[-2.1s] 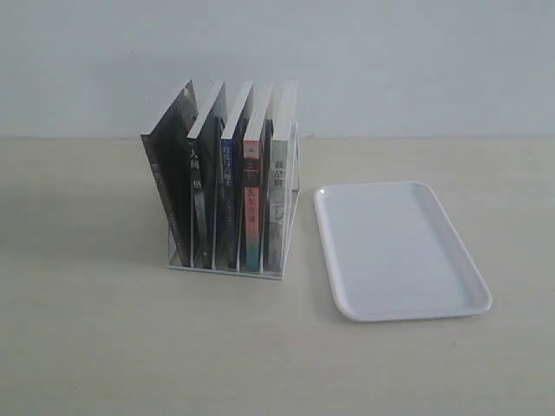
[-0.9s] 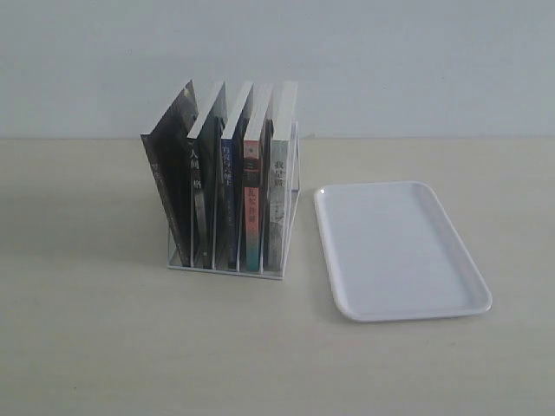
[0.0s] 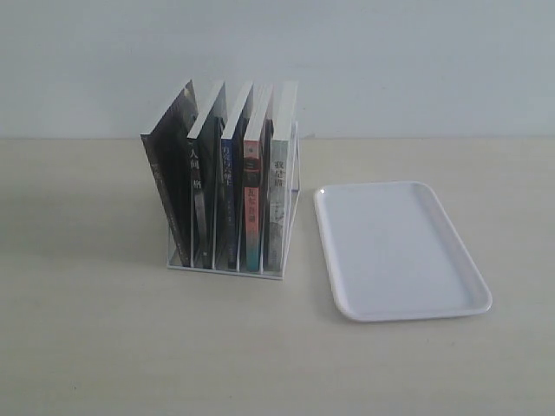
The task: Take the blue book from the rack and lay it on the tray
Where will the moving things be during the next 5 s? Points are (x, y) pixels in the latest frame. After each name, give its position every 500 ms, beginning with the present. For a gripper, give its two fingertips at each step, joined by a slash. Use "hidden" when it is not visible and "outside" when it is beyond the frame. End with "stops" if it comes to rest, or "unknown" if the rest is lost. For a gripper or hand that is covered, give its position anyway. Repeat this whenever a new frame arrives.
black book with white title: (208, 175) (208, 175) (208, 175) (208, 175) (208, 175) (210, 175) (217, 177) (222, 179) (222, 161) (222, 144) (222, 174)
thin black book: (175, 172) (175, 172) (175, 172) (175, 172) (175, 172) (175, 172) (179, 173) (186, 174) stops
robot's right gripper: outside (513, 132)/(513, 132) (185, 115)/(185, 115) (180, 103)/(182, 103) (174, 122)/(216, 122) (183, 152)/(204, 152) (205, 152)/(216, 151) (216, 154)/(227, 153) (214, 108)/(225, 106) (215, 95)/(227, 94) (216, 140)/(227, 139)

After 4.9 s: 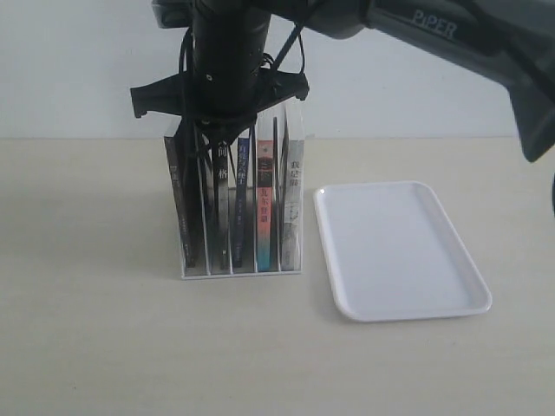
black book with white title: (222, 173) (222, 177) (216, 179) (209, 180) stops
robot's right gripper: (216, 140)/(227, 139) (209, 141)/(230, 137) (196, 117)/(247, 110) (231, 87)/(252, 83) (269, 113)/(273, 112) (294, 112)/(294, 112) (277, 87)/(277, 87) (277, 87)/(277, 87) (251, 82)/(286, 83) (240, 97)/(274, 99) (253, 112)/(286, 114)

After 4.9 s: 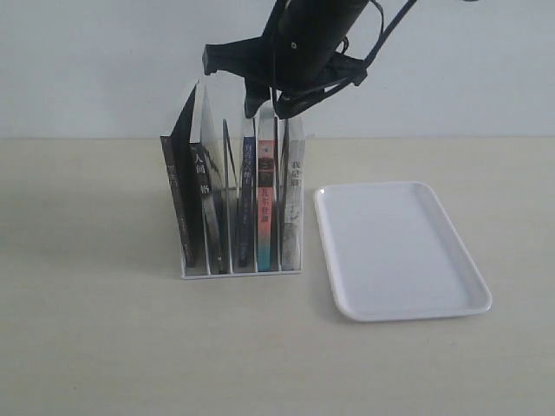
black book with white title: (209, 180) (218, 179) (221, 179) (218, 179) (209, 180) stops
red and teal book: (265, 177) (270, 177) (273, 177) (274, 167) (271, 155) (270, 160) (270, 166) (270, 169) (271, 177) stops
robot's right gripper: (246, 112)/(280, 114) (264, 116)/(282, 117) (257, 127)/(281, 129) (261, 116)/(277, 117) (254, 93)/(271, 94) (253, 77)/(271, 77) (253, 109)/(269, 109) (253, 113)/(269, 113) (245, 101)/(283, 100) (219, 70)/(258, 77) (216, 103)/(250, 107)

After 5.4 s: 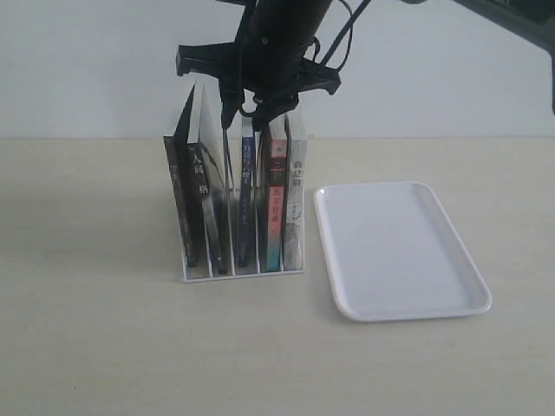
blue book: (245, 176) (246, 175) (246, 115) (310, 41) (412, 46) (480, 143) (400, 198) (372, 206) (357, 202) (362, 210) (380, 229)
robot's right gripper: (224, 123)/(257, 127) (236, 137)/(246, 138) (239, 87)/(250, 88) outside outside (528, 138)/(533, 124) (440, 172)/(438, 158) (418, 190)/(417, 178) (388, 210)/(387, 199) (396, 222)/(397, 212) (420, 222)/(423, 211)

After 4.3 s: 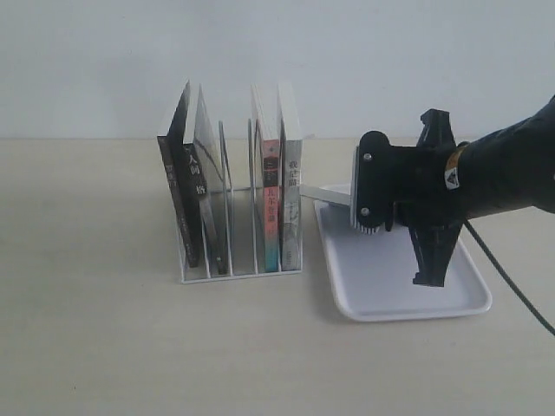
blue book: (356, 202) (373, 222) (390, 241) (401, 253) stops
white tray: (399, 250) (405, 249) (412, 248) stops
robot's right gripper: (391, 219)/(391, 208) (422, 220)/(425, 210) (424, 236)/(430, 219) (440, 278)/(458, 242) (484, 173)/(484, 173) (538, 111)/(538, 111) outside outside outside outside outside

